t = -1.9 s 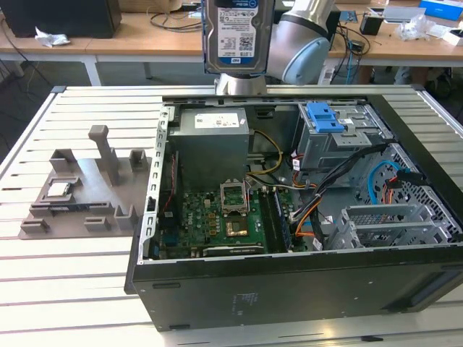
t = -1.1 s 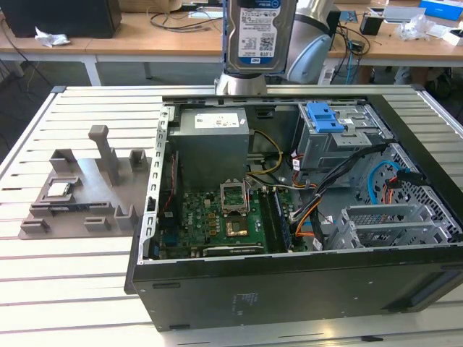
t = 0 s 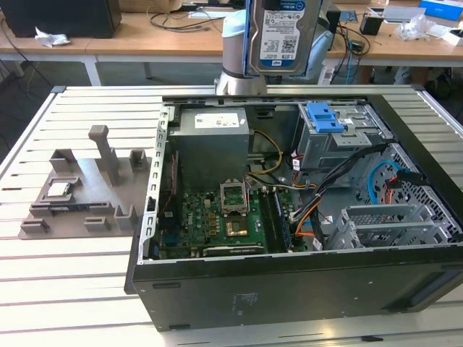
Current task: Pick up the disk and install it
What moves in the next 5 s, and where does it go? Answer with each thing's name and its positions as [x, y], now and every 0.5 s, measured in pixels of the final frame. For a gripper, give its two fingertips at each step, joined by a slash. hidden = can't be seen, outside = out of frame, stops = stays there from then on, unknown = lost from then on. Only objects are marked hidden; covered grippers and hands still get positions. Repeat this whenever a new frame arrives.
hard disk in blue caddy: [284, 23] [286, 27] [289, 30] [291, 33] [292, 35] [294, 37] [296, 39] [298, 41] [299, 43] [302, 46] [303, 47]
black two-finger gripper: [272, 10]/[271, 4] [274, 14]/[273, 7] [277, 17]/[274, 10] [278, 20]/[276, 12] [280, 21]/[278, 14] [282, 23]/[280, 16] [283, 25]/[281, 18] [285, 27]/[283, 20] [287, 30]/[285, 22] [290, 33]/[287, 25] [291, 34]/[289, 26]

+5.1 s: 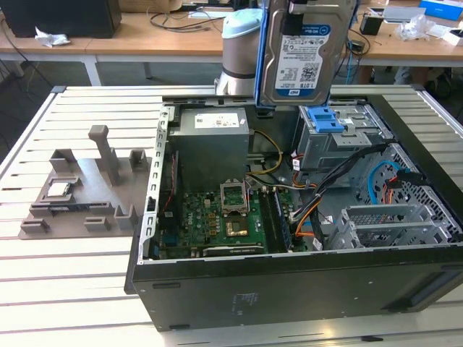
hard disk in blue caddy: [304, 48] [306, 50] [310, 53] [315, 59] [317, 60] [320, 62] [323, 65] [327, 69] [330, 74] [333, 78] [336, 82]
black two-finger gripper: [292, 35]/[289, 27] [293, 37]/[291, 29] [297, 40]/[294, 31] [302, 45]/[299, 36] [304, 46]/[301, 38] [307, 49]/[304, 40] [310, 51]/[307, 43] [314, 56]/[310, 47] [318, 60]/[314, 51] [321, 65]/[317, 55] [324, 69]/[320, 59]

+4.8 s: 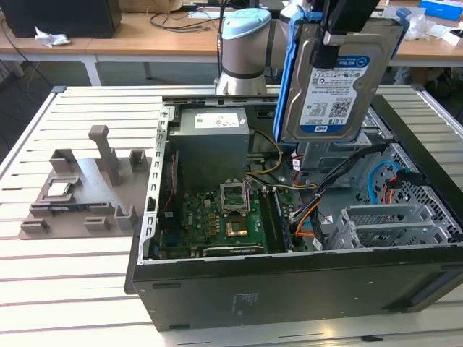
hard disk in blue caddy: [335, 80] [338, 84] [341, 87] [345, 92] [348, 95] [352, 100] [356, 104] [360, 106] [365, 109] [376, 109] [387, 110]
black two-finger gripper: [323, 67]/[319, 57] [326, 71]/[322, 61] [329, 75]/[324, 64] [333, 80]/[328, 69] [336, 83]/[331, 72] [340, 88]/[335, 77] [344, 92]/[339, 81] [348, 96]/[343, 84] [352, 99]/[347, 87] [365, 99]/[358, 87] [377, 99]/[370, 87]

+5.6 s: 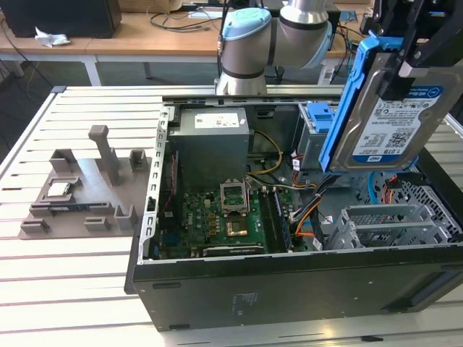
hard disk in blue caddy: [401, 110] [411, 110] [423, 110] [433, 110] [452, 110] [460, 110] [462, 111] [462, 114] [462, 120] [462, 127] [462, 134]
black two-finger gripper: [391, 100]/[384, 87] [402, 100]/[394, 87] [416, 100]/[407, 88] [427, 100]/[418, 88] [446, 100]/[437, 88] [458, 100]/[449, 88] [462, 102]/[457, 90] [462, 105]/[462, 93] [462, 113]/[459, 100] [462, 120]/[455, 108] [461, 127]/[451, 115]

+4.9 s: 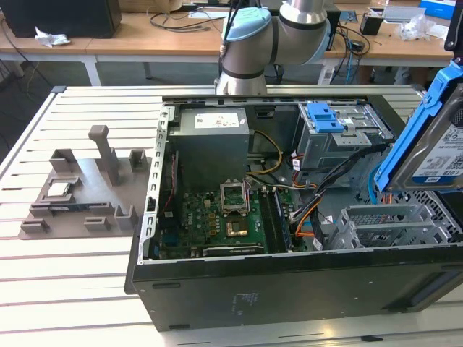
hard disk in blue caddy: [462, 133] [462, 138] [461, 139] [461, 140] [461, 140] [453, 143] [442, 148] [436, 153] [431, 159] [426, 164] [421, 169]
black two-finger gripper: [462, 127]/[451, 114] [457, 131]/[447, 119] [456, 133]/[446, 120] [456, 133]/[446, 121] [456, 133]/[446, 121] [449, 137]/[439, 125] [440, 143]/[431, 131] [434, 148]/[426, 136] [430, 154]/[421, 141] [425, 159]/[417, 146] [420, 164]/[412, 152]

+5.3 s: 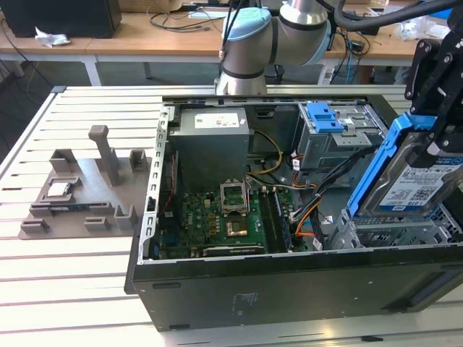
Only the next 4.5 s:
hard disk in blue caddy: [418, 172] [416, 175] [414, 179] [412, 182] [410, 185] [408, 188] [406, 190] [406, 191] [406, 192] [384, 222]
black two-finger gripper: [417, 167]/[409, 155] [415, 170]/[408, 158] [413, 174]/[406, 162] [411, 177]/[404, 165] [409, 181]/[402, 168] [407, 184]/[400, 171] [406, 186]/[398, 174] [405, 187]/[398, 175] [405, 187]/[398, 175] [406, 187]/[394, 168]

